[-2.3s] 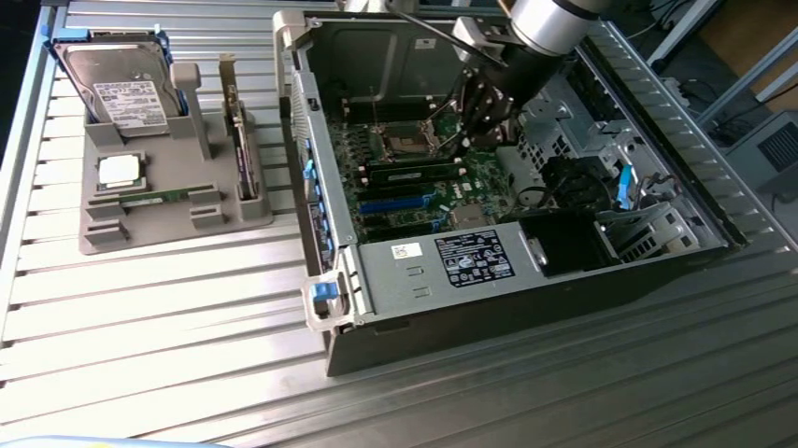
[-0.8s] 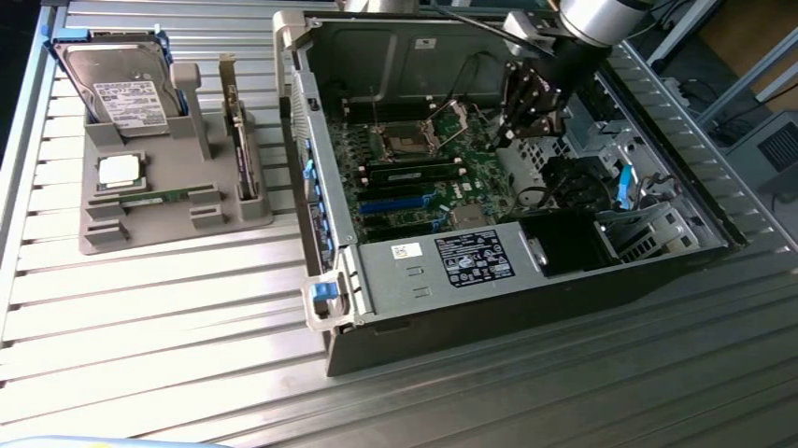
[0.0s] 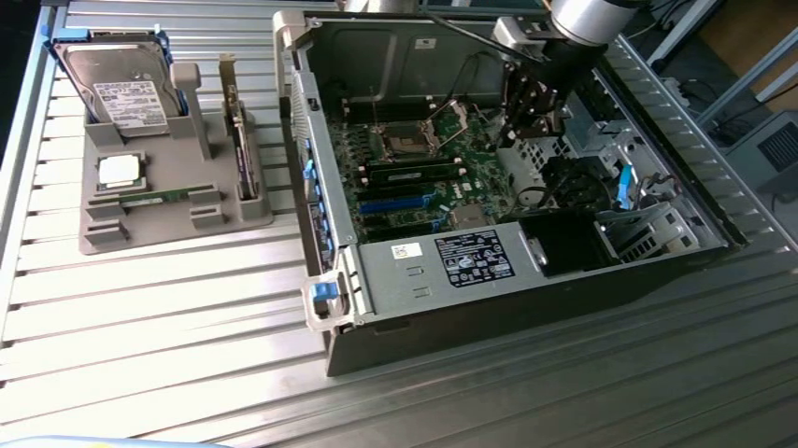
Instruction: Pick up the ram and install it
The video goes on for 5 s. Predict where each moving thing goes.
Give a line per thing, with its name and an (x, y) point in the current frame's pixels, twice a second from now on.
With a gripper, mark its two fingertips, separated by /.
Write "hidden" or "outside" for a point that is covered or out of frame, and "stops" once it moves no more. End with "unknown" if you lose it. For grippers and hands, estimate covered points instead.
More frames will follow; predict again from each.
gripper: (509, 233)/(509, 233) (507, 225)/(507, 226) (497, 219)/(497, 220) (493, 219)/(493, 219) (470, 222)/(470, 223) (462, 232)/(462, 233) (457, 243)/(457, 244) (456, 249)/(456, 249) (458, 242)/(458, 242) (430, 241)/(430, 241) (405, 240)/(405, 240)

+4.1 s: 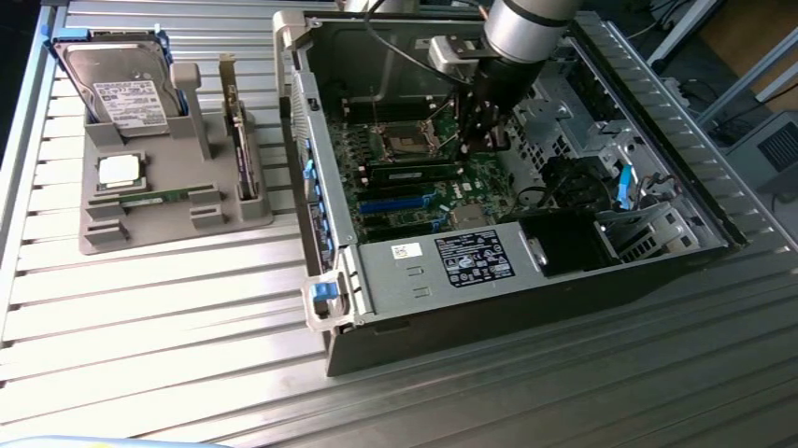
gripper: (455, 241)/(455, 242) (427, 241)/(427, 241) (397, 240)/(397, 240) (379, 243)/(379, 243) (378, 245)/(378, 246) (383, 237)/(383, 237) (403, 238)/(403, 238) (418, 235)/(418, 236) (424, 233)/(424, 233) (435, 222)/(435, 223) (442, 212)/(442, 213)

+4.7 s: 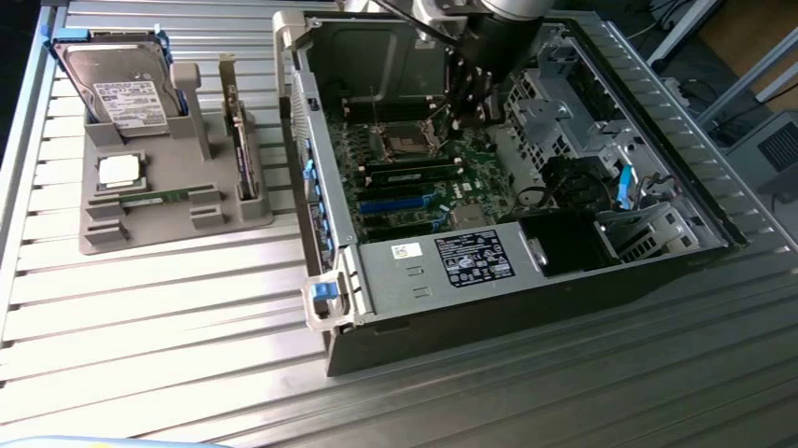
gripper: (438, 217)/(438, 218) (449, 210)/(449, 211) (460, 208)/(460, 209) stops

